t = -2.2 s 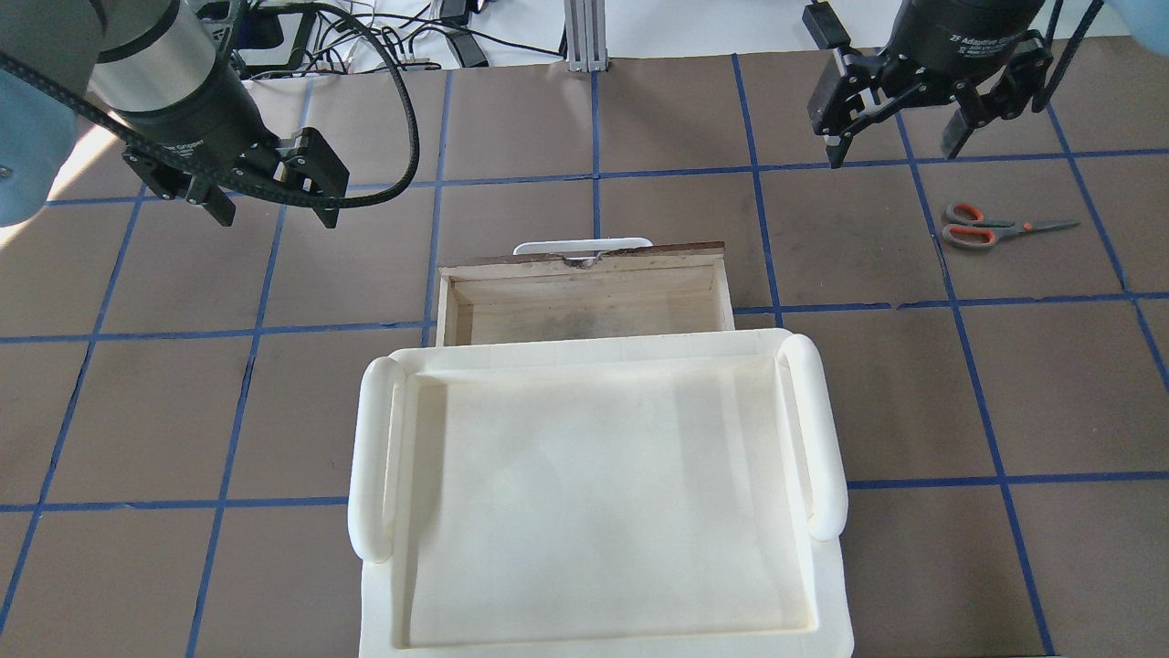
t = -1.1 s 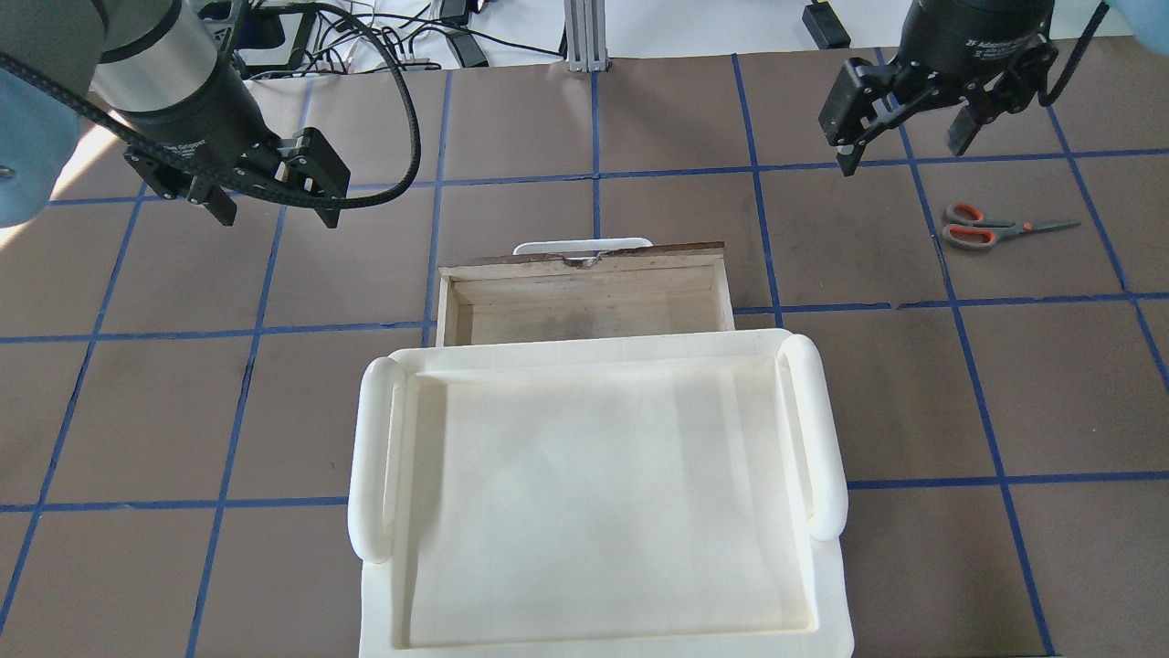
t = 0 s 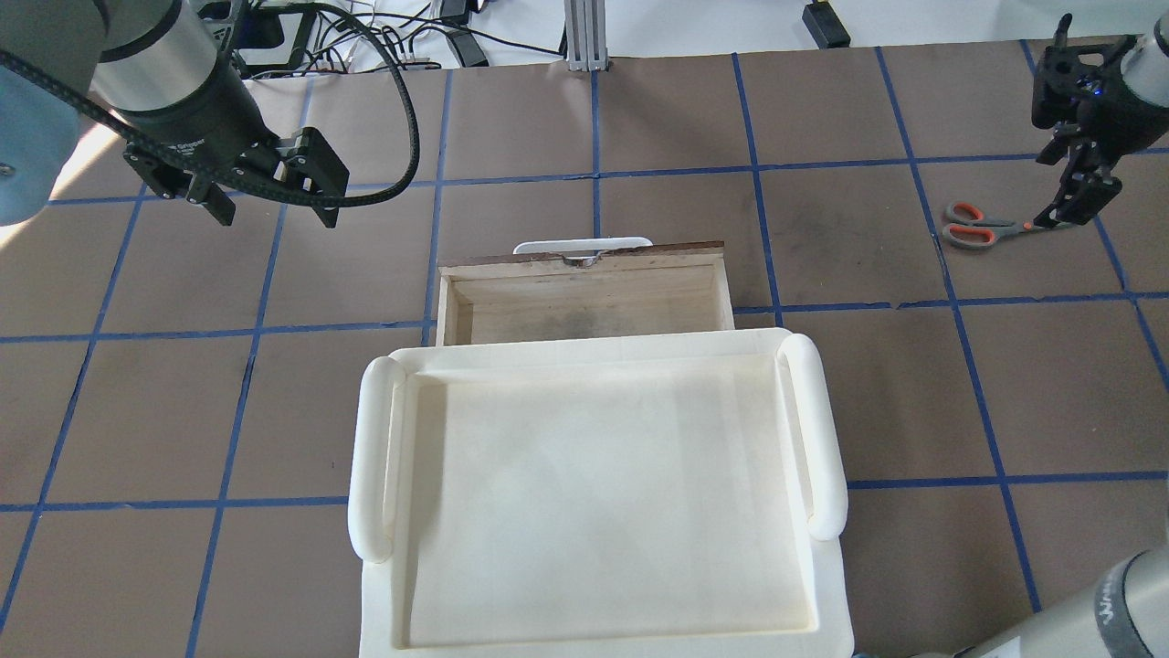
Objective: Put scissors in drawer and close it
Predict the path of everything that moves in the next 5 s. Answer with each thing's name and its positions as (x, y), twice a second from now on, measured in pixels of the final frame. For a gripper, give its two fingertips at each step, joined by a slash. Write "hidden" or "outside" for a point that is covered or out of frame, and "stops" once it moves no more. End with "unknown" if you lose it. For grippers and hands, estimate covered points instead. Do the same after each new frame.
robot's right gripper: (1043, 221)/(1046, 163) (1005, 235)/(996, 180) (995, 243)/(982, 190) (1014, 247)/(998, 196) (1017, 247)/(999, 197) (1021, 222)/(986, 178) (1013, 226)/(969, 189) (1026, 231)/(973, 197) (1020, 237)/(969, 206) (1015, 237)/(970, 209) (1014, 228)/(979, 207)

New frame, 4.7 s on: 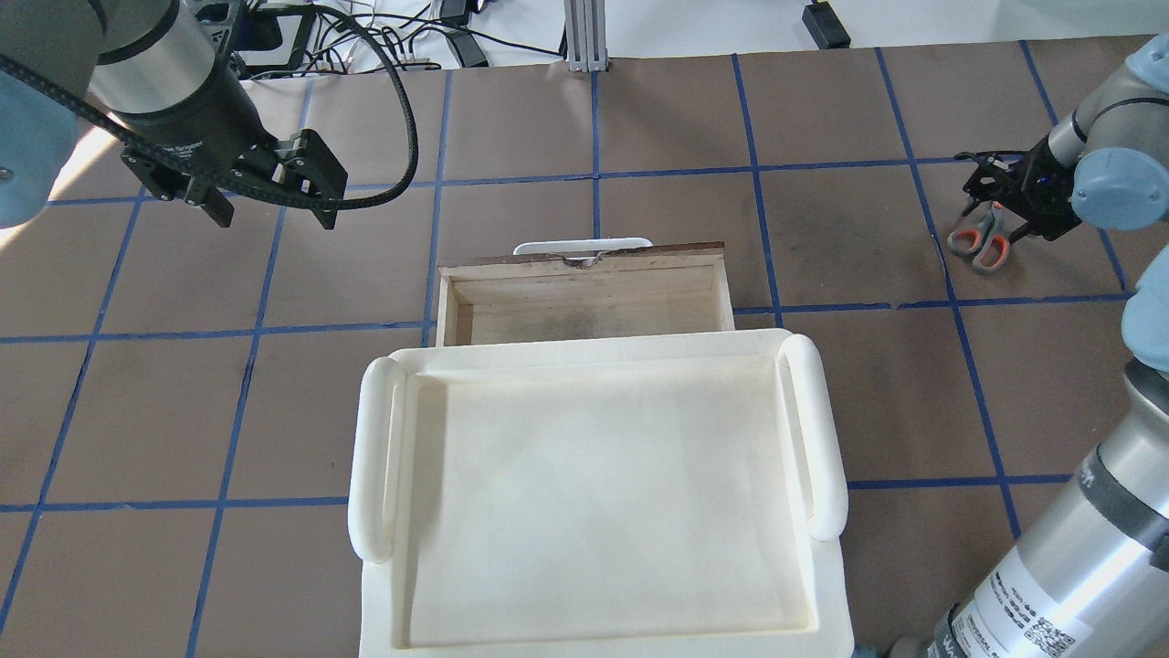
orange-handled scissors: (986, 225) (989, 222) (991, 218) (1013, 196) (1030, 176) (902, 165) (770, 168) (672, 207) (623, 256) (580, 306) (568, 322)
robot's right gripper: (1014, 237)/(971, 211) (1006, 223)/(986, 211) (1006, 222)/(988, 210) (1029, 200)/(1013, 186) (1045, 188)/(1036, 169) (921, 182)/(918, 161) (779, 188)/(779, 165) (651, 246)/(653, 223) (601, 301)/(602, 279) (593, 324)/(595, 301) (578, 340)/(579, 318)

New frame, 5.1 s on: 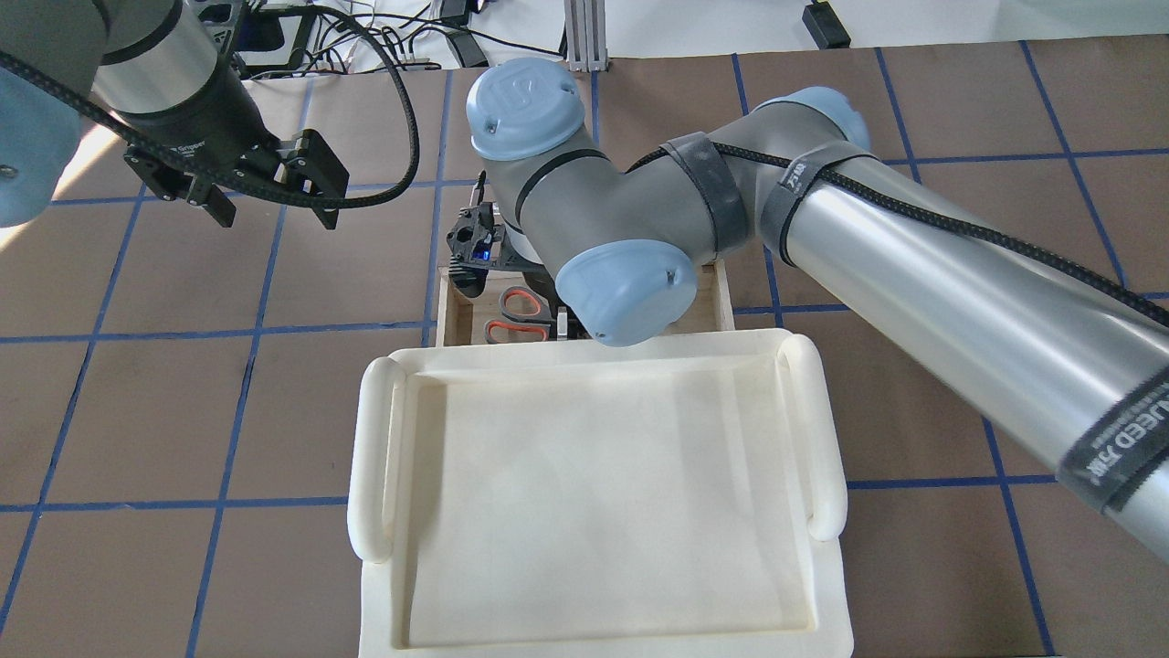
orange-handled scissors: (566, 324) (584, 335) stops
robot's left gripper: (240, 223)/(333, 225) (239, 223)/(333, 225) (240, 223)/(334, 225) (240, 223)/(334, 225) (241, 224)/(335, 226) (242, 224)/(335, 226) (241, 224)/(335, 226) (241, 225)/(334, 226) (248, 212)/(337, 211) (267, 183)/(353, 180) (331, 187)/(414, 176)
robot's right gripper: (578, 342)/(580, 320) (588, 357)/(588, 335) (588, 358)/(588, 337) (589, 361)/(589, 339) (585, 361)/(586, 340) (584, 368)/(586, 335) (589, 367)/(592, 298) (617, 324)/(622, 249) (725, 253)/(732, 180) (749, 208)/(796, 142) (761, 150)/(852, 120)

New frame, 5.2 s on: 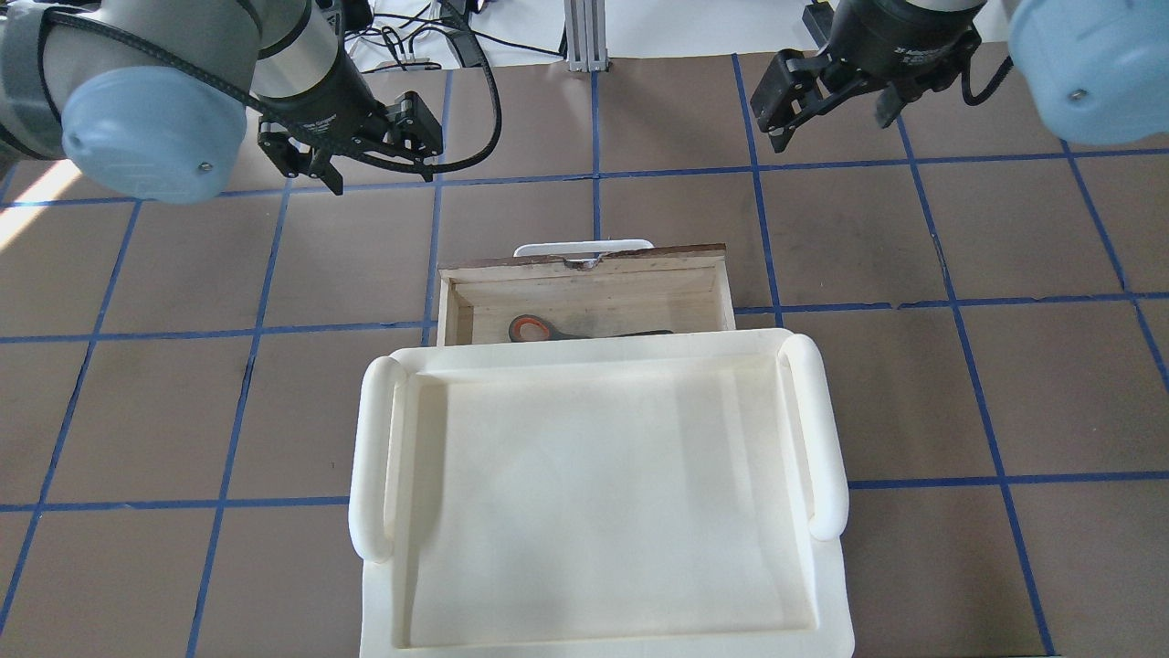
wooden drawer with white handle: (584, 322) (584, 322) (584, 322) (584, 322) (584, 322) (584, 325) (584, 336) (582, 351) (581, 364) (583, 389) (585, 408)
robot's left gripper: (358, 192)/(438, 179) (439, 198)/(513, 184) (494, 218)/(563, 206) (512, 238)/(578, 226) (512, 252)/(578, 240) (509, 262)/(576, 251) (503, 270)/(572, 260) (497, 285)/(568, 275) (490, 300)/(562, 292) (484, 319)/(557, 312) (481, 342)/(556, 336)
robot's right gripper: (792, 146)/(891, 128) (820, 162)/(925, 154) (822, 169)/(928, 161) (821, 175)/(927, 168) (822, 178)/(928, 171) (821, 176)/(928, 174) (823, 174)/(931, 175) (824, 174)/(933, 174) (823, 176)/(932, 177) stops

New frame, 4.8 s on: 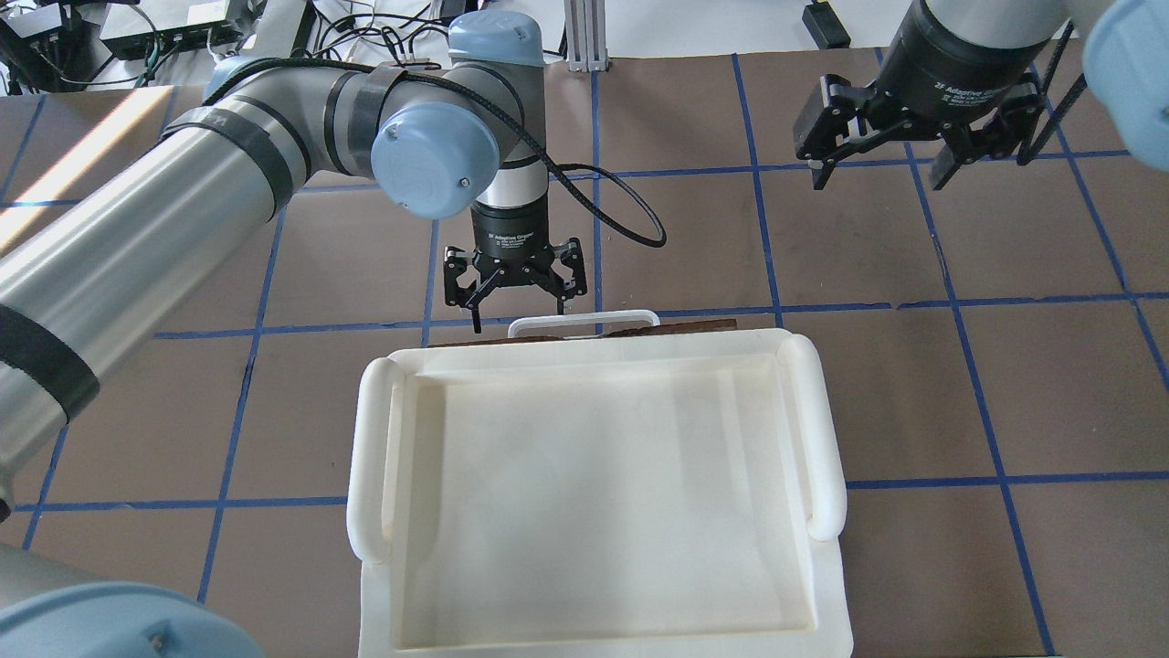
robot's left gripper: (482, 332)/(556, 326) (480, 352)/(555, 348) (482, 367)/(557, 365) (484, 372)/(559, 371) (484, 353)/(559, 350) (467, 261)/(538, 250) (416, 170)/(489, 158) (341, 128)/(424, 121) (254, 156)/(346, 147) (238, 187)/(330, 176) (233, 194)/(326, 183)

